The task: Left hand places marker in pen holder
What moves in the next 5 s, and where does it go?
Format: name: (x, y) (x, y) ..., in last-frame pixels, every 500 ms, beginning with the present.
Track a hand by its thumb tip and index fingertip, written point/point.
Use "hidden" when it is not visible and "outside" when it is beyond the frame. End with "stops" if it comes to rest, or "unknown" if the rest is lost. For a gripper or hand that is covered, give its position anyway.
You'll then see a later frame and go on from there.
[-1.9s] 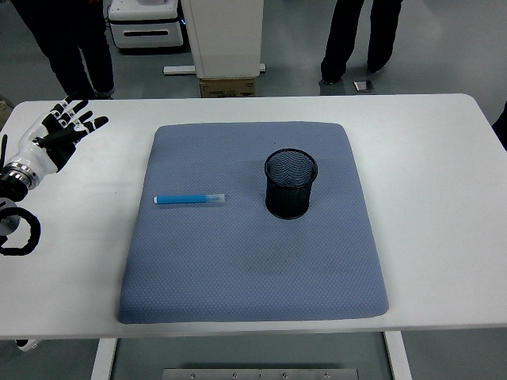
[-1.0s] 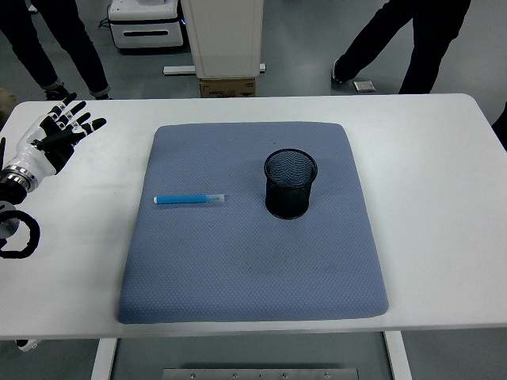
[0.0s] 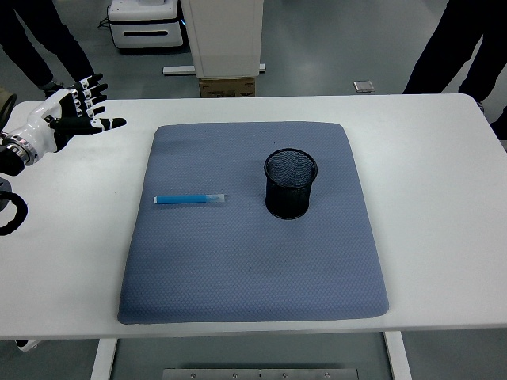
left robot hand: (126, 122)/(105, 109) (150, 152)/(142, 109) (160, 151)/(158, 108) (162, 181)/(178, 128) (144, 191)/(168, 141) (141, 197)/(171, 149) (149, 205)/(181, 159) (159, 216)/(193, 171) (163, 222)/(198, 179) (165, 225)/(202, 183) (170, 226)/(207, 186)

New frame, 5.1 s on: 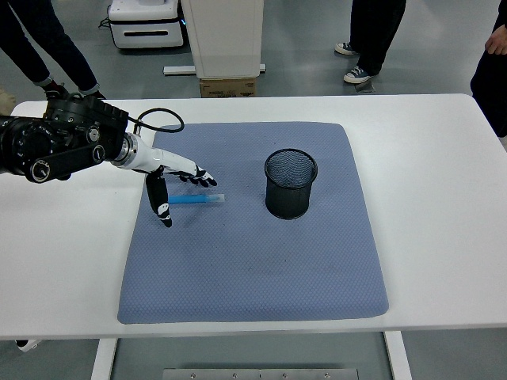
blue marker: (189, 199) (189, 201) (187, 205) (186, 206) (186, 207) (185, 208) (185, 205) (195, 190) (216, 165) (248, 150) (289, 147)
left robot hand: (170, 226)/(208, 186) (178, 224)/(215, 198) (183, 218)/(210, 204) (186, 216)/(208, 208) (187, 217)/(205, 211) (187, 216)/(202, 213) (188, 212)/(200, 210) (198, 196)/(210, 193) (221, 171)/(232, 166) (253, 155)/(265, 148) (295, 150)/(307, 142)

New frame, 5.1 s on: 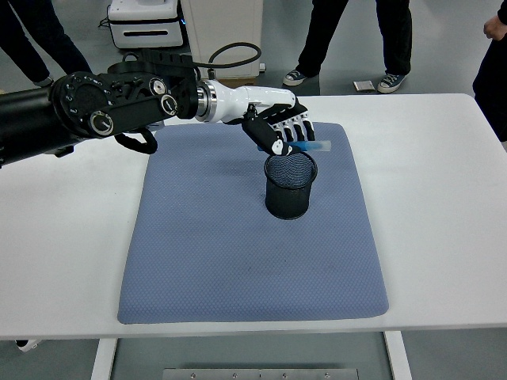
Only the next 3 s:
blue marker: (294, 146) (297, 140) (286, 180) stops
left robot hand: (300, 150)/(312, 141) (313, 140)/(329, 128) (312, 141)/(327, 129) (255, 124)/(249, 101) (189, 108)/(170, 88) (127, 108)/(106, 100) (98, 117)/(78, 114)

